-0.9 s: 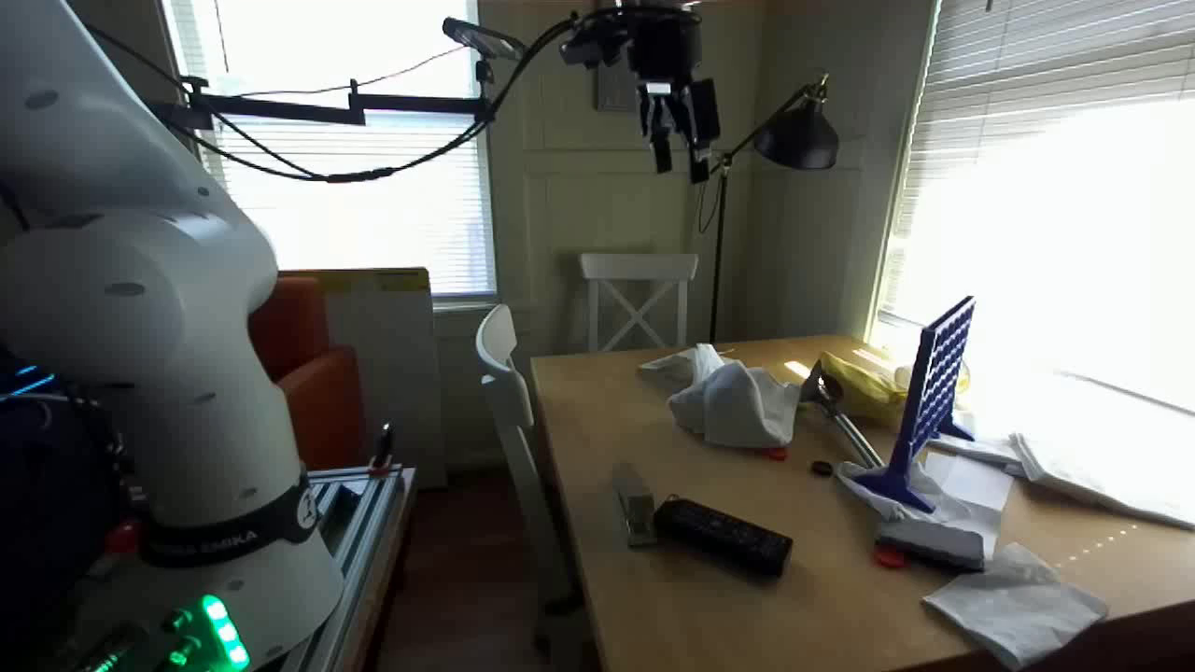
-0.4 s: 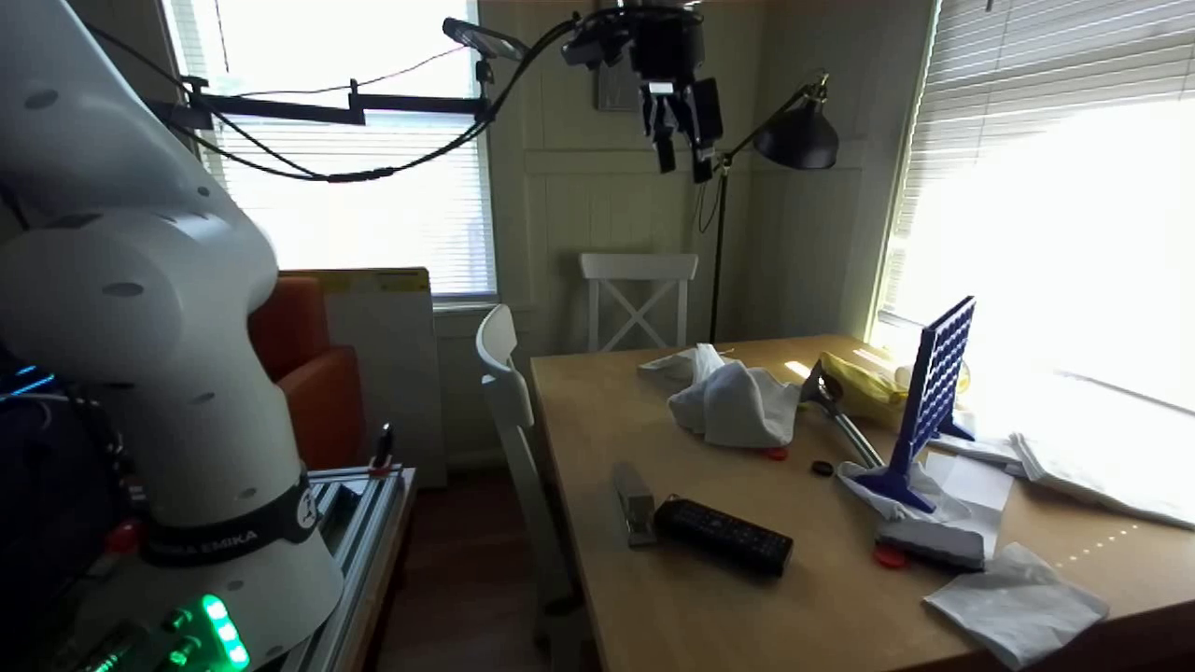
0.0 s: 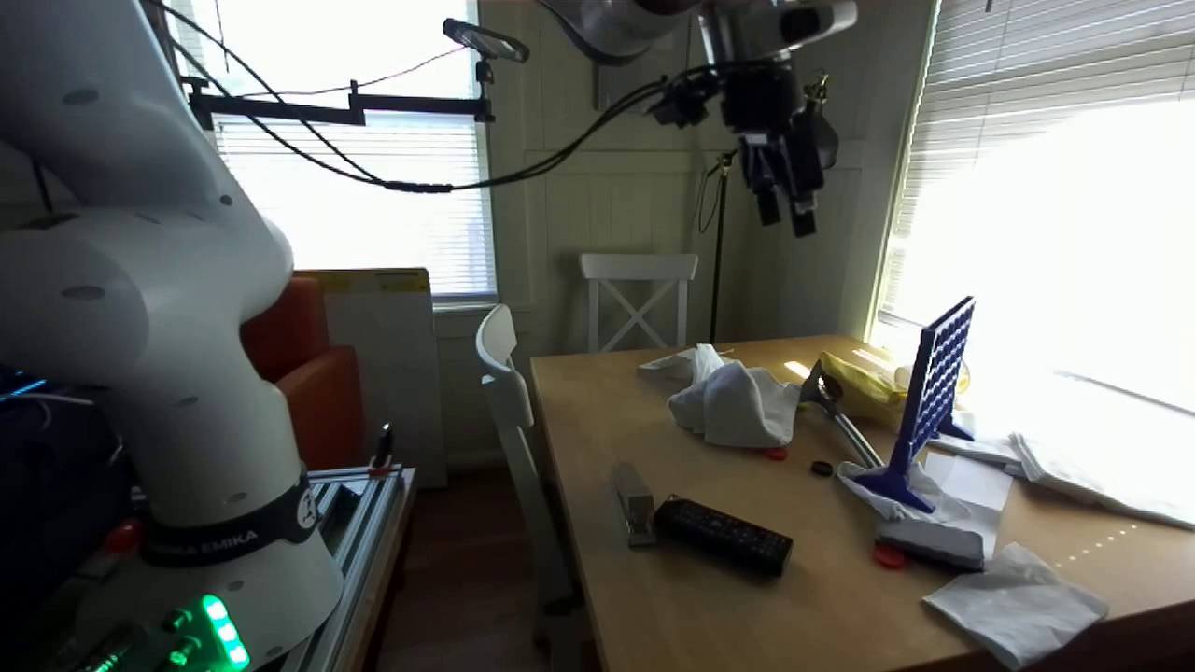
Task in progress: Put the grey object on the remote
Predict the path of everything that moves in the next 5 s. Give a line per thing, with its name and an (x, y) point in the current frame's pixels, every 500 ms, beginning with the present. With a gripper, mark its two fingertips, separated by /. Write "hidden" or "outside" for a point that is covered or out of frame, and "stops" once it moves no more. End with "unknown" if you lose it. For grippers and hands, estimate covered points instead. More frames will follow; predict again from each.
grey rectangular eraser: (930, 543) (930, 543) (930, 543) (930, 543) (930, 543) (930, 543) (930, 543) (930, 543) (932, 540) (935, 516) (901, 451)
gripper: (804, 232)/(772, 222) (897, 352)/(884, 325) (925, 413)/(925, 380) (917, 456)/(920, 422) (936, 521)/(939, 477) (952, 537)/(954, 490) (956, 558)/(957, 510) (953, 565)/(953, 523) (947, 569)/(947, 538) (955, 540)/(954, 513) (920, 470)/(924, 446)

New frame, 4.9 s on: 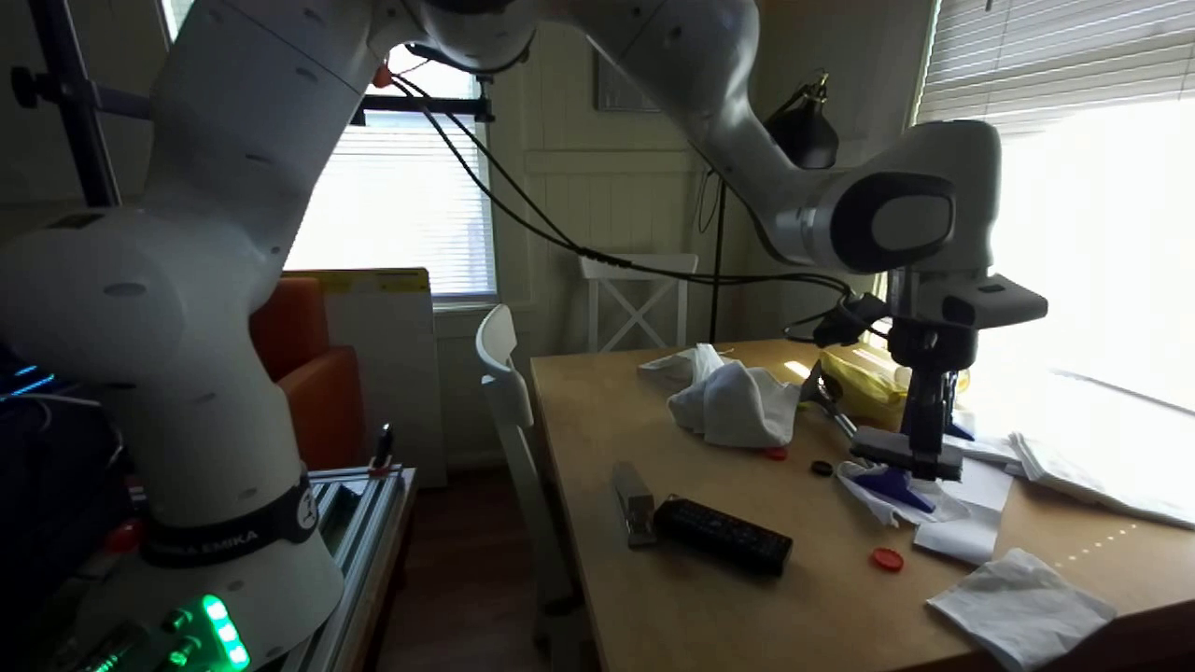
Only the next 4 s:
grey rectangular eraser: (906, 454) (869, 433) (845, 440) (800, 466) (754, 490) (732, 509) (728, 521) stops
gripper: (925, 478)/(928, 455) (887, 453)/(896, 424) (852, 466)/(864, 437) (820, 488)/(832, 460) (756, 515)/(769, 487) (745, 534)/(757, 506) (737, 546)/(749, 518) (750, 518)/(768, 476) (727, 423)/(746, 390)

